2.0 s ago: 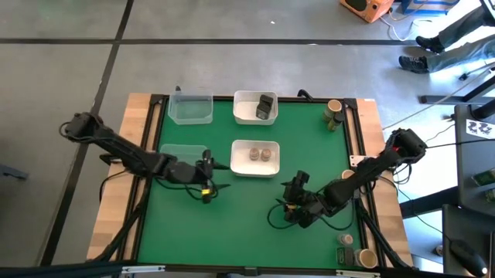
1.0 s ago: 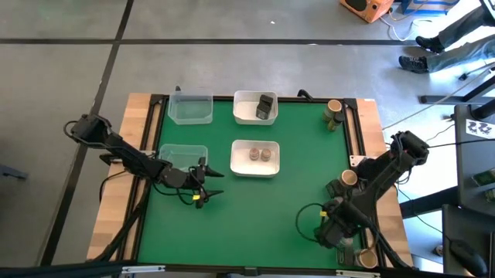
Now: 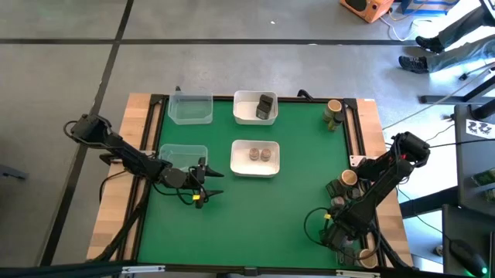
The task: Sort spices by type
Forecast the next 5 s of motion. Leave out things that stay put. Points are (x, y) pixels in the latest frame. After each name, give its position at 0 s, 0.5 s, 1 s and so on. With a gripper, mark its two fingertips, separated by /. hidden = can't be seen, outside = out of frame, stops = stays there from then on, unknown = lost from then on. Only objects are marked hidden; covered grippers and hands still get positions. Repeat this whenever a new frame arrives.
robot's right gripper: (339, 242)/(354, 237) (338, 241)/(352, 236) (338, 243)/(353, 238) (340, 242)/(349, 239) (325, 235)/(333, 231) (283, 201)/(289, 194) (262, 170)/(266, 161) (264, 166)/(268, 158) (267, 168)/(271, 161) (263, 170)/(268, 161) (267, 168)/(274, 153)

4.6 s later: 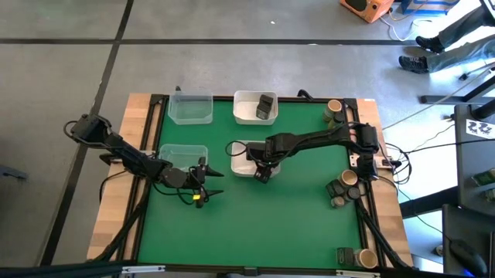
robot's left gripper: (224, 177)/(224, 191) (224, 177)/(224, 191) (225, 173)/(225, 187) (226, 160)/(228, 172) (223, 160)/(226, 172) (223, 160)/(226, 172) (223, 160)/(225, 172) (223, 160)/(225, 172) (223, 160)/(225, 172) (225, 163)/(227, 176) (224, 164)/(227, 177)
robot's right gripper: (263, 171)/(268, 160) (271, 165)/(278, 150) (315, 142)/(327, 130) (329, 118)/(344, 111) (332, 118)/(346, 111) (332, 123)/(346, 116) (327, 125)/(340, 119) (324, 125)/(332, 121) (314, 129)/(321, 124) (301, 142)/(307, 136) (295, 170)/(298, 162)

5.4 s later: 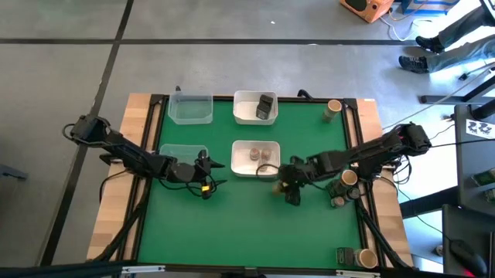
black-capped bottle of brown spice: (282, 187) (254, 192) hidden hidden (247, 189) (247, 189) (247, 188) (242, 182) (218, 132) hidden hidden
robot's left gripper: (226, 168)/(227, 181) (229, 173)/(230, 188) (228, 178)/(229, 192) (228, 178)/(229, 192) (233, 176)/(233, 190) (249, 180)/(248, 195) (250, 183)/(249, 195) (248, 179)/(247, 189) (217, 124)/(222, 135) (198, 94)/(206, 101) (200, 88)/(207, 94)
robot's right gripper: (280, 191)/(281, 181) (257, 198)/(257, 187) (252, 193)/(253, 183) (251, 196)/(252, 178) (270, 195)/(271, 176) (276, 198)/(282, 181) (274, 194)/(281, 177) (273, 192)/(280, 175) (272, 189)/(280, 173) (273, 187)/(280, 171) (273, 179)/(281, 163)

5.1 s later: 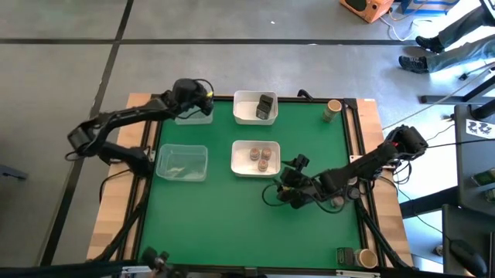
robot's left gripper: (201, 90)/(208, 95) (200, 92)/(208, 96) (201, 93)/(208, 98) (197, 88)/(207, 95) (208, 95)/(216, 105) (224, 136)/(226, 148) (226, 142)/(228, 155) stops
robot's right gripper: (273, 178)/(281, 163) (272, 178)/(281, 162) (272, 179)/(281, 163) (272, 180)/(280, 164) (272, 189)/(279, 172) (300, 194)/(307, 177) (333, 201)/(346, 190) (347, 198)/(364, 190) (345, 198)/(361, 190) (348, 197)/(357, 192) (352, 202)/(361, 196)

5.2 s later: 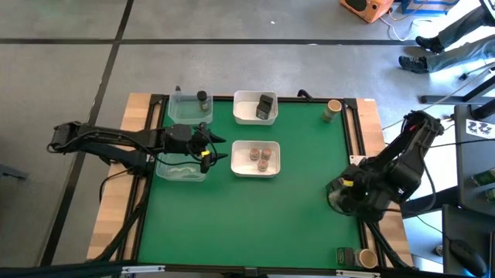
black-capped bottle of pale spice: hidden (293, 190) (270, 192) hidden (262, 190) (262, 190) (262, 189) (260, 184) (248, 164) hidden hidden
robot's left gripper: (226, 142)/(228, 155) (227, 146)/(228, 159) (227, 152)/(227, 166) (227, 155)/(227, 168) (232, 157)/(232, 170) (259, 176)/(257, 190) (267, 181)/(265, 194) (267, 181)/(265, 190) (261, 170)/(260, 180) (221, 115)/(226, 125) (197, 94)/(205, 101)
robot's right gripper: (338, 199)/(346, 192) (293, 196)/(296, 185) (270, 195)/(270, 183) (268, 193)/(268, 182) (273, 197)/(274, 181) (292, 197)/(296, 182) (296, 197)/(302, 183) (294, 195)/(300, 182) (293, 194)/(300, 181) (290, 192)/(297, 179) (289, 191)/(296, 178)

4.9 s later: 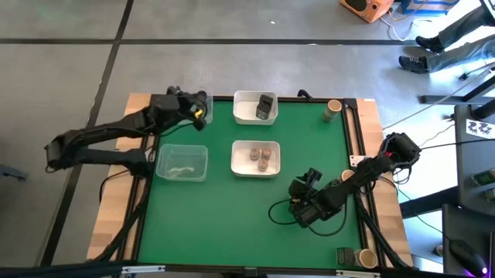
robot's left gripper: (199, 95)/(206, 102) (198, 95)/(205, 101) (204, 101)/(211, 106) (203, 101)/(211, 107) (198, 91)/(207, 99) (219, 122)/(221, 133) (225, 154)/(225, 165) (227, 157)/(227, 169) stops
robot's right gripper: (289, 191)/(296, 178) (289, 191)/(296, 178) (288, 191)/(296, 178) (288, 191)/(296, 178) (290, 194)/(297, 180) (288, 195)/(294, 181) (306, 159)/(316, 147) (317, 122)/(331, 114) (326, 109)/(340, 103) (326, 108)/(342, 102) (322, 112)/(338, 106)

